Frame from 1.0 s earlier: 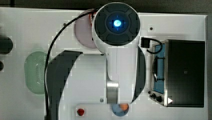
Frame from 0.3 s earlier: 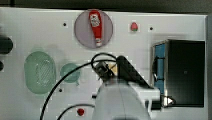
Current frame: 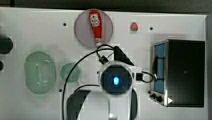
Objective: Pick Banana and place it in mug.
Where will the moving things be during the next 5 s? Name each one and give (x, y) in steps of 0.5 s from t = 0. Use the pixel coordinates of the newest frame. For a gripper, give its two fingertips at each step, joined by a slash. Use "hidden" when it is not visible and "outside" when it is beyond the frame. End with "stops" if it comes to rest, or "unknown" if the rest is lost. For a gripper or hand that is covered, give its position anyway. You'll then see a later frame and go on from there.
peeled yellow banana: hidden (109, 71) hidden hidden hidden hidden hidden (76, 68) (73, 71) stops
gripper: (119, 78)/(107, 64) (118, 85)/(109, 73) (115, 76)/(106, 66) (111, 77)/(105, 71) (112, 71)/(108, 66) (114, 73)/(110, 68) (108, 77)/(102, 70) (61, 81)/(55, 75) (57, 84)/(53, 79) (64, 81)/(61, 76) (67, 84)/(59, 71)

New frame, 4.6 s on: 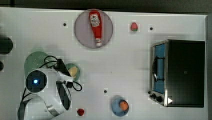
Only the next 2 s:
gripper: (64, 81)/(61, 75) (66, 84)/(59, 71) (71, 83)/(63, 69) (99, 80)/(89, 60) (149, 92)/(139, 67)

